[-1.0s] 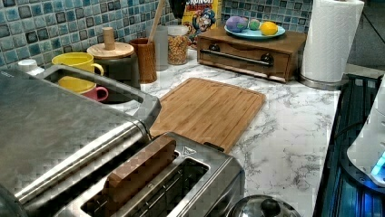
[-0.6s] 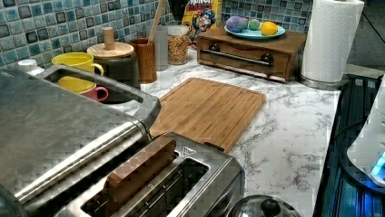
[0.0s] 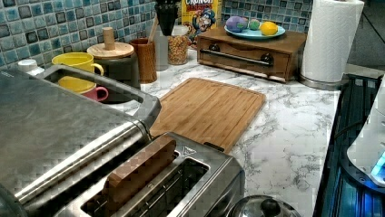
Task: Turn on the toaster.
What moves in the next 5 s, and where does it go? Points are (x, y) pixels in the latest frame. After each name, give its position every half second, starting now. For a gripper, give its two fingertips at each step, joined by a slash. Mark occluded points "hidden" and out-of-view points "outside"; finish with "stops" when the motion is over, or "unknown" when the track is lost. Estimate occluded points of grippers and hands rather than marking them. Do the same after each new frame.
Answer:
black robot gripper: (166, 35)/(168, 34) (170, 52)/(171, 50) (175, 56)/(177, 54) (197, 85)/(199, 82) (219, 114)/(221, 111) (217, 136)/(219, 132) (216, 141)/(218, 138) (217, 144)/(219, 141) (218, 141)/(220, 138) (211, 137)/(213, 133) (211, 148)/(213, 144)

